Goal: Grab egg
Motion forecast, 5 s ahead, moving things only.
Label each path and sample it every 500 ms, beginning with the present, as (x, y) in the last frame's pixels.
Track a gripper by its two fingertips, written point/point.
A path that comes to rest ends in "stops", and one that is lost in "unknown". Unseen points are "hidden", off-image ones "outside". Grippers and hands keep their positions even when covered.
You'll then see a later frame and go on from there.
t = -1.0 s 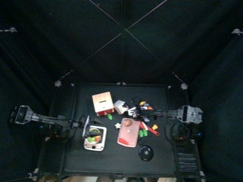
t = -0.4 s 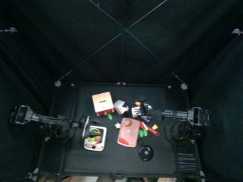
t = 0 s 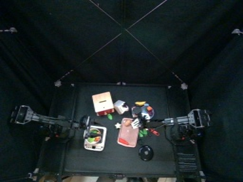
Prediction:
robot's left gripper: (103, 125)/(100, 134) (107, 123)/(105, 133) (111, 123)/(110, 132) (111, 121)/(110, 130) (110, 122)/(109, 131) (111, 120)/(110, 129) stops
robot's right gripper: (131, 120)/(137, 116) (132, 123)/(136, 117) (132, 126)/(133, 119) (130, 128)/(131, 120) (130, 129)/(131, 121) (129, 128)/(129, 120) (127, 127)/(127, 119) (128, 128)/(128, 120) (129, 129)/(129, 121) stops

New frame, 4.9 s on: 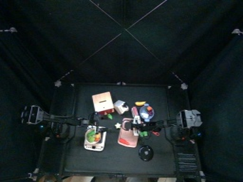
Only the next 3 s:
robot's right gripper: (129, 128)/(129, 122) (129, 132)/(130, 125) (128, 133)/(129, 124) (126, 132)/(126, 124) (123, 133)/(124, 124) (124, 131)/(125, 123) (124, 130)/(125, 123)

